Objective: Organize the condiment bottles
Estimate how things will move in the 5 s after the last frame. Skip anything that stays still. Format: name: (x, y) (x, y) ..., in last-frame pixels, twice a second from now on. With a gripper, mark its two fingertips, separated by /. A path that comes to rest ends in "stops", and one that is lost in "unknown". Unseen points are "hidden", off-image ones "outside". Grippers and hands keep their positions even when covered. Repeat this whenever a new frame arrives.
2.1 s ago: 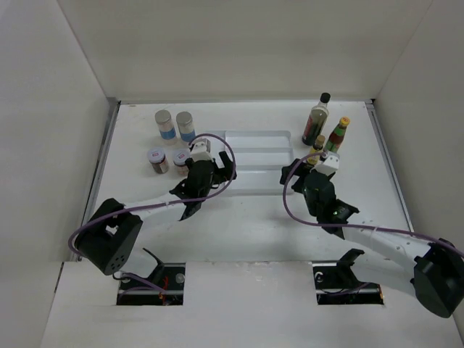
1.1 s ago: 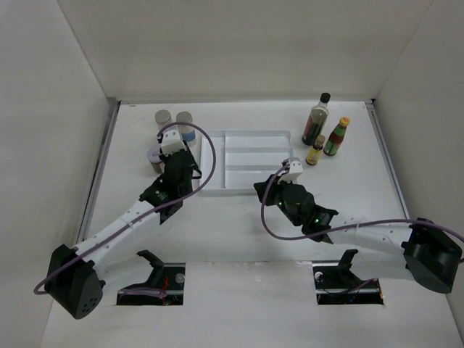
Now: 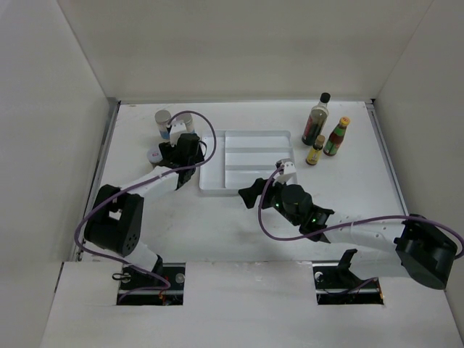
robot's left gripper: (174, 158)/(193, 153) (177, 153)/(192, 149) (201, 128)/(216, 125) (204, 134)/(223, 131) (165, 141)/(188, 132) (146, 161)/(167, 150) (147, 158)/(164, 148) (160, 146)/(175, 139) (235, 117)/(251, 116) (232, 124)/(247, 123) (231, 128)/(246, 127)
robot's right gripper: (239, 190)/(257, 186) (240, 190)/(257, 186) (246, 190)/(251, 189) (247, 186)/(259, 184) (245, 188)/(260, 185) (242, 190)/(259, 187) (242, 191)/(259, 187) (255, 186)/(266, 184) (278, 176)/(282, 176) stops

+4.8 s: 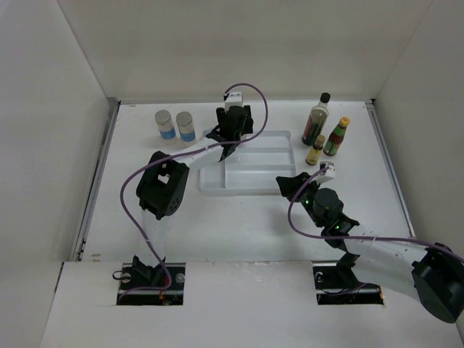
blue-label shaker with silver lid: (186, 128) (186, 128) hidden hidden hidden hidden hidden hidden hidden (210, 170) (210, 170)
robot's left gripper: (231, 123)/(246, 122) (228, 127)/(249, 125) (206, 100)/(230, 96) (174, 119)/(195, 112) (177, 125)/(191, 121) (177, 134)/(192, 130) (191, 141)/(207, 138) (202, 165)/(218, 164) (196, 167)/(219, 164) (157, 133)/(178, 122) (153, 126)/(172, 116)
robot's right gripper: (277, 177)/(282, 178) (276, 176)/(283, 178) (275, 176)/(285, 178) (271, 178)/(285, 181) (270, 179)/(284, 182) stops

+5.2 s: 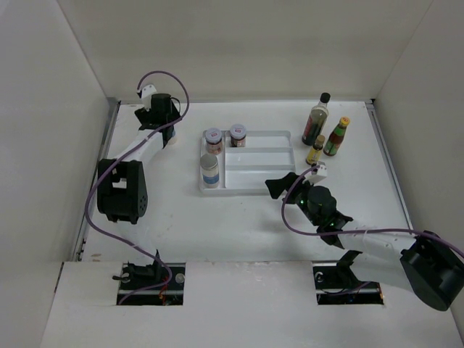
blue-label shaker with silver lid: (165, 126) hidden hidden hidden (243, 167) hidden hidden (243, 170) stops
robot's left gripper: (154, 125)/(171, 116) (154, 127)/(167, 120) (180, 92)/(197, 87) (239, 133)/(255, 134) (234, 158)/(249, 158) (232, 163)/(250, 163) (230, 161)/(256, 162) (180, 133)/(208, 125) (152, 171)/(171, 154) (159, 180)/(176, 165) (163, 178)/(180, 163)
robot's right gripper: (266, 180)/(282, 183) (266, 180)/(282, 183) (268, 178)/(282, 180) (284, 174)/(290, 175) (284, 174)/(292, 176) (282, 174)/(293, 177) (282, 174)/(294, 177) (287, 176)/(288, 177) (271, 126)/(288, 129) (318, 93)/(340, 102) (315, 102)/(331, 107)

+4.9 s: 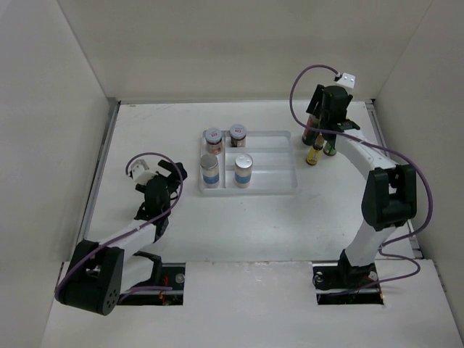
tall dark bottle with black cap: (316, 121) (315, 120) (300, 114) (289, 120) (285, 124) stops
green-label sauce bottle with yellow cap: (336, 137) (336, 137) (336, 137) (336, 137) (336, 137) (336, 137) (336, 137) (336, 137) (343, 135) (309, 127) (289, 135)
robot's left gripper: (163, 178)/(179, 163) (166, 179)/(182, 164) (168, 180)/(184, 166) (168, 180)/(185, 166) (168, 180)/(185, 166) (171, 180)/(188, 166) stops
robot's right gripper: (315, 103)/(332, 108) (322, 101)/(330, 103) (305, 93)/(314, 94) (290, 103)/(299, 104) (284, 105)/(303, 108) (346, 96)/(367, 108) (338, 114)/(355, 122) (339, 117)/(349, 122) (349, 115)/(357, 120) (320, 93)/(330, 97) (288, 117)/(297, 118)

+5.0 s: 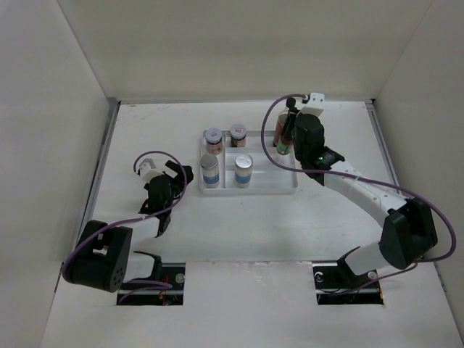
green-label sauce bottle with yellow cap: (288, 136) (286, 148) stops
small yellow-label bottle: hidden (315, 151) (315, 151) (315, 151) (315, 151) (315, 151) (315, 151) (315, 151) (315, 151) (315, 151) (307, 158)
robot's right gripper: (287, 118)/(297, 120) (285, 125)/(295, 126) (286, 124)/(295, 126) (286, 124)/(296, 125) (288, 121)/(297, 123) (293, 122)/(302, 124) (287, 127)/(305, 131) (318, 117)/(336, 126) (316, 133)/(329, 139) (317, 138)/(325, 141) (308, 151)/(316, 154)

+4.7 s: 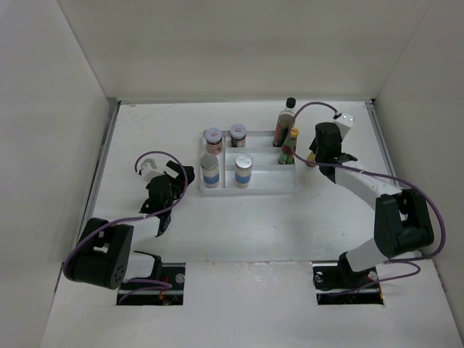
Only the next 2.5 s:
small yellow-label bottle: (315, 152) (304, 160) (292, 168) (288, 171) stops
robot's left gripper: (176, 181)/(191, 167) (174, 180)/(189, 166) (172, 180)/(187, 165) (170, 181)/(185, 165) (163, 184)/(179, 167) unknown
robot's right gripper: (319, 141)/(326, 144) (302, 152)/(310, 155) (289, 160)/(297, 162) (286, 150)/(310, 156) (315, 164)/(333, 177) unknown

